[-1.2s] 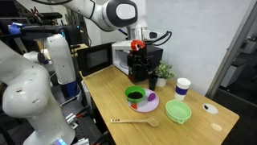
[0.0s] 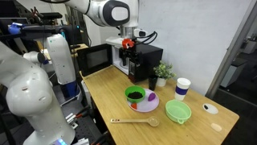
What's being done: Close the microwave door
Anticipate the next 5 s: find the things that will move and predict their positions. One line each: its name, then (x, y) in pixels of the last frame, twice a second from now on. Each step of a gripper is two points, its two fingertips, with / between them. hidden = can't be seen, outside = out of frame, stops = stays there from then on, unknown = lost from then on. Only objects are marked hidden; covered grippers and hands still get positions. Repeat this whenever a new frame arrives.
red and black microwave door: (96, 59) (96, 59) (96, 59) (96, 59) (96, 59) (96, 59) (96, 59) (96, 59) (96, 59) (99, 60) (106, 62)
gripper: (137, 70)/(126, 66) (119, 59)/(110, 54) (109, 51)/(102, 45) (102, 47)/(96, 41) (96, 43)/(92, 38) (90, 40)/(89, 38) (85, 42)/(85, 42) (85, 48)/(85, 48) (88, 48)/(88, 48) (88, 51)/(88, 51) (93, 59)/(93, 59)

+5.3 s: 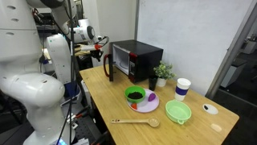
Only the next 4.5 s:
red and black microwave door: (110, 63) (114, 63) (118, 62) stops
gripper: (99, 61)/(99, 61) (111, 62)/(111, 62) (117, 62)/(117, 62) (121, 63)/(121, 63) (121, 63)/(121, 63) (123, 62)/(123, 62) (122, 62)/(122, 62) (113, 60)/(113, 60) (108, 54)/(108, 54) (115, 57)/(115, 57)

